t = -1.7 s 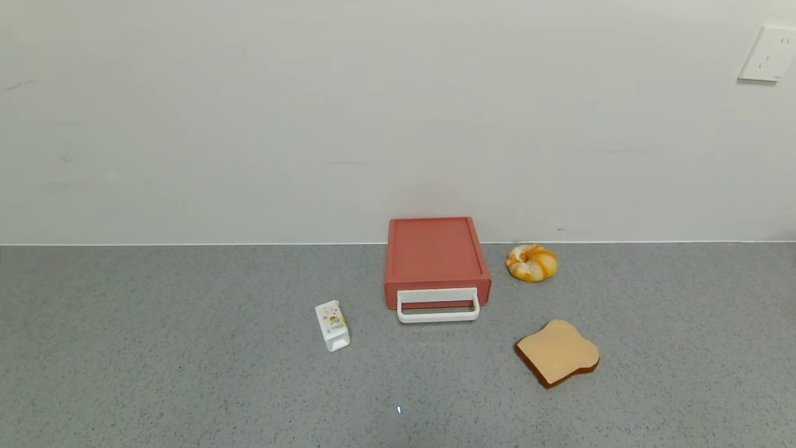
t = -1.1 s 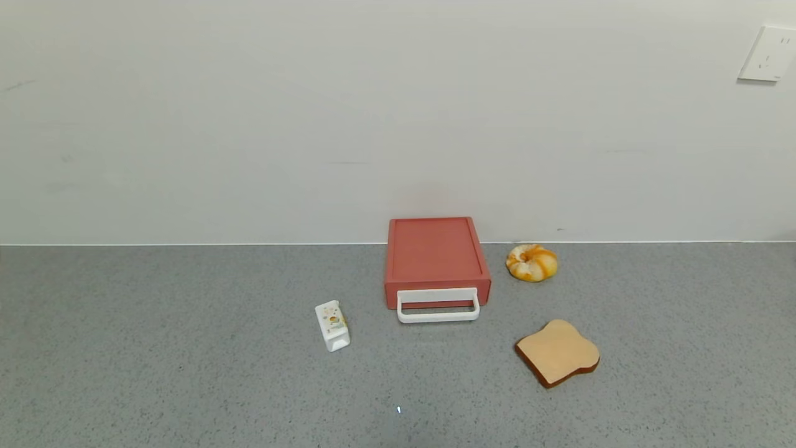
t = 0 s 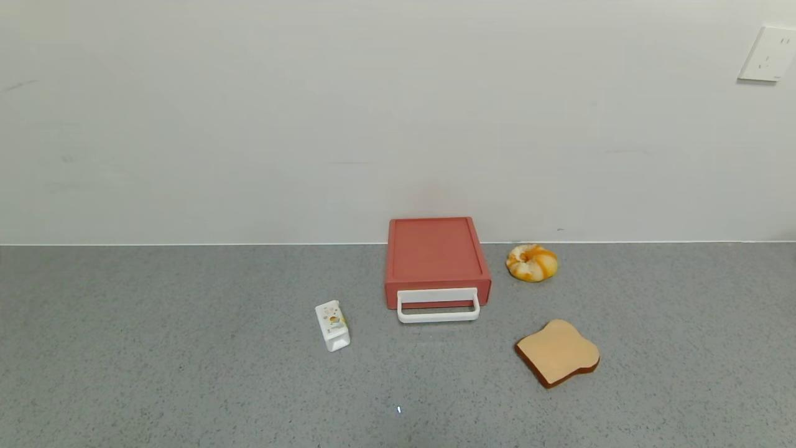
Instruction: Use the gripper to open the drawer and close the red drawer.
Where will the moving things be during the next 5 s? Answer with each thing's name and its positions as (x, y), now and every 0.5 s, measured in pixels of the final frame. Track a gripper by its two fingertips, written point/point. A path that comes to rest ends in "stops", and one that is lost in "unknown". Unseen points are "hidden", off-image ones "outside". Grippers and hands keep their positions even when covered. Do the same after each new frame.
robot's left gripper: outside outside/(74, 308) (208, 233)/(267, 275) (342, 248)/(383, 287) (420, 278)/(458, 317) (449, 305)/(486, 346) (453, 309)/(488, 349) (434, 307)/(470, 348) (427, 309)/(462, 349) (422, 311)/(457, 351) (418, 315)/(453, 354)

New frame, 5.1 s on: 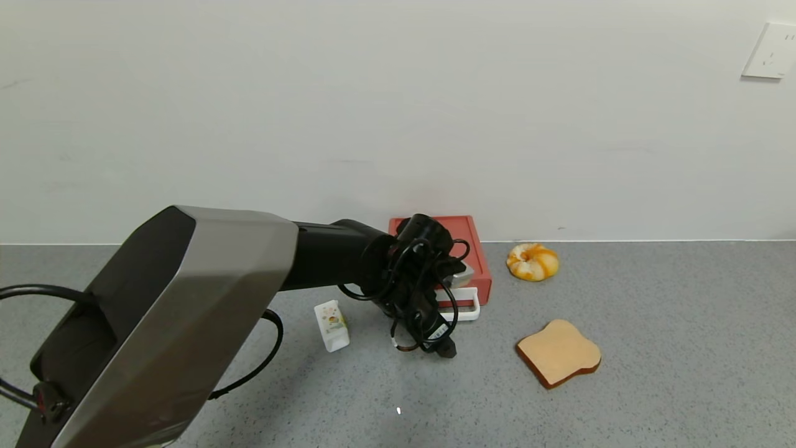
red drawer with white handle: (437, 270) (437, 273) (438, 277) (439, 284) (440, 290) (440, 298) (441, 304) (443, 311) (444, 317) (444, 325) (445, 330)
robot's left gripper: (417, 316)/(451, 356) (415, 323)/(448, 363) (411, 330)/(446, 372) (412, 340)/(446, 385) (412, 349)/(446, 397) (411, 360)/(445, 413) (410, 368)/(445, 423) (410, 378)/(445, 437) (412, 387)/(449, 447) (410, 398)/outside (410, 406)/outside

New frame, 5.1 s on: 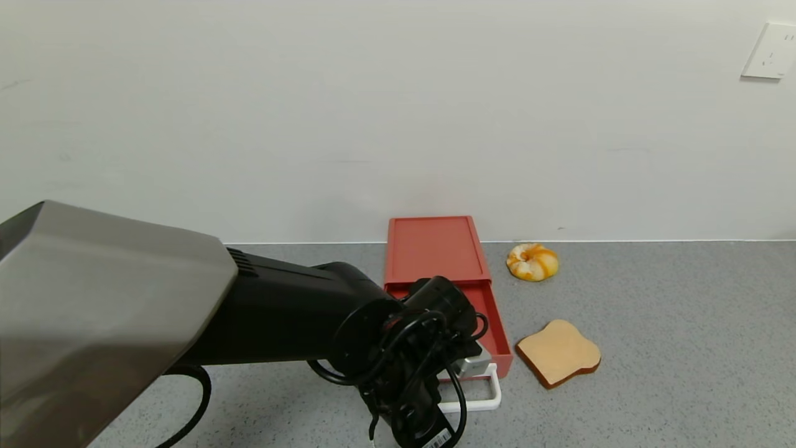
robot's left gripper: (410, 407)/outside (411, 416)/outside (410, 422)/outside (411, 424)/outside (413, 417)/outside (394, 392)/(464, 444) (364, 376)/(443, 407) (330, 345)/(407, 360) (317, 339)/(394, 350) (315, 339)/(393, 351) (338, 342)/(416, 357)

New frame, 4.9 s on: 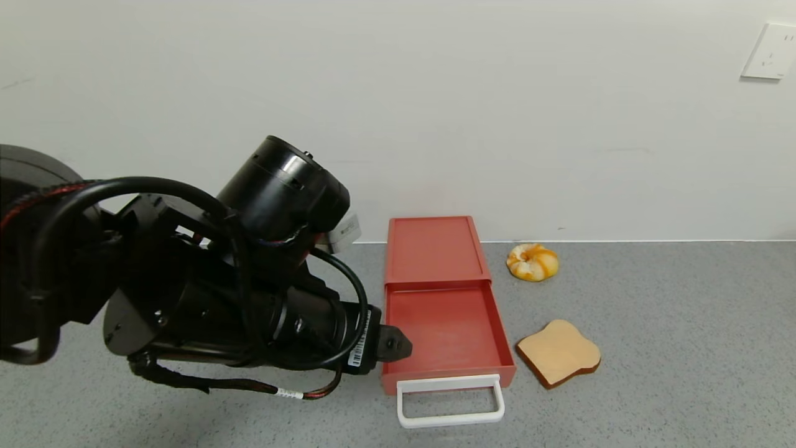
robot's left gripper: (329, 341)/(407, 355) (367, 356)/(448, 373) (386, 384)/(468, 395) (403, 396)/(481, 404) (412, 411)/(489, 436) (440, 402)/(514, 440) (441, 404)/(515, 435) (406, 421)/(481, 444) (388, 408)/(462, 415) (384, 406)/(455, 405) (385, 410)/(455, 407)

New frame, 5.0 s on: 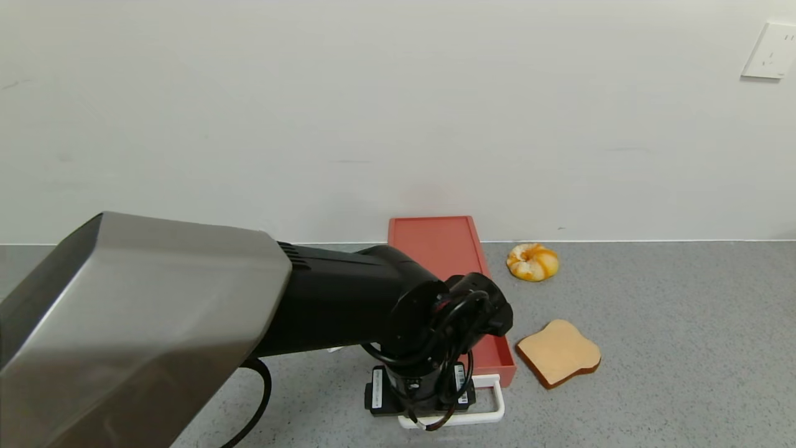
red drawer with white handle: (446, 342) (446, 342) (446, 342) (446, 342) (446, 341) (445, 336) (443, 330) (442, 320) (442, 312) (441, 304) (440, 296)
robot's left gripper: (385, 410)/(455, 407) (385, 407)/(454, 402) (383, 406)/(451, 402) (388, 401)/(455, 396) (388, 392)/(453, 387) (388, 384)/(452, 379) (384, 375)/(446, 370) (384, 363)/(445, 360) (386, 352)/(445, 350) (386, 342)/(445, 341) (387, 333)/(444, 332)

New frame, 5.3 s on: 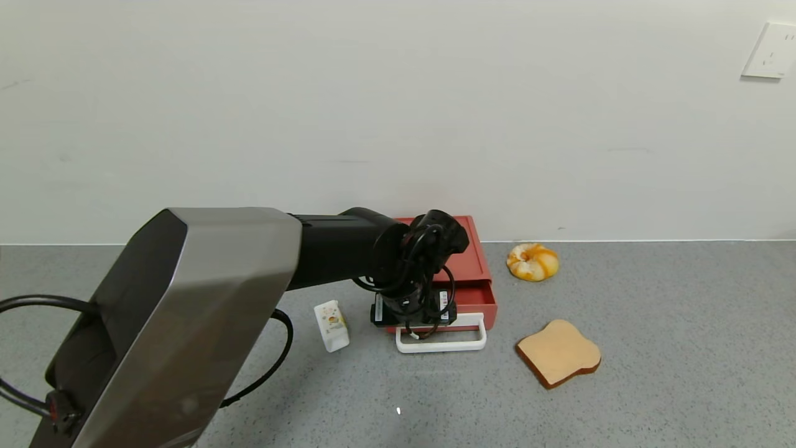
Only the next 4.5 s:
red drawer with white handle: (439, 291) (439, 284) (438, 278) (437, 273) stops
robot's left gripper: (390, 324)/(445, 324) (390, 318)/(444, 318) (391, 309)/(444, 310) (392, 302)/(444, 302) (393, 296)/(443, 297) (391, 297)/(441, 298) (380, 300)/(434, 303) (352, 283)/(413, 290) (301, 248)/(370, 257) (236, 257)/(303, 273)

